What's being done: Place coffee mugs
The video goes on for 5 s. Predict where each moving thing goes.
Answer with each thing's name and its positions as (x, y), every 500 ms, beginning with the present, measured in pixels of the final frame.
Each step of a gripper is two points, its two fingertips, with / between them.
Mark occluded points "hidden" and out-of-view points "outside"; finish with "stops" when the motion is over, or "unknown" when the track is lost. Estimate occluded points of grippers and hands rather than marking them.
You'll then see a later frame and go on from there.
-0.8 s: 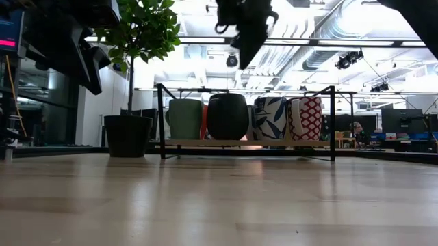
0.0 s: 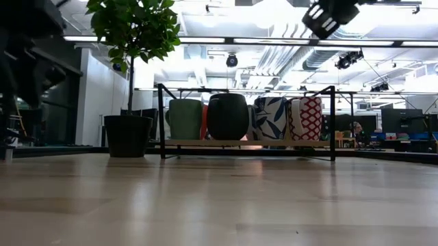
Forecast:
robot's left gripper: (35, 109)/(12, 100) (91, 47)/(74, 39) (107, 57)/(98, 53) (107, 57)/(98, 53) (107, 57)/(98, 53) (107, 57)/(98, 53) (107, 57)/(98, 53) (107, 57)/(98, 53) (119, 49)/(112, 39) (93, 8)/outside (91, 18)/(73, 6)
robot's right gripper: (346, 21)/(334, 33) (346, 18)/(332, 27) (328, 62)/(320, 67) (361, 50)/(348, 56) (368, 61)/(357, 67) (377, 47)/(365, 53) (377, 52)/(365, 58) stops

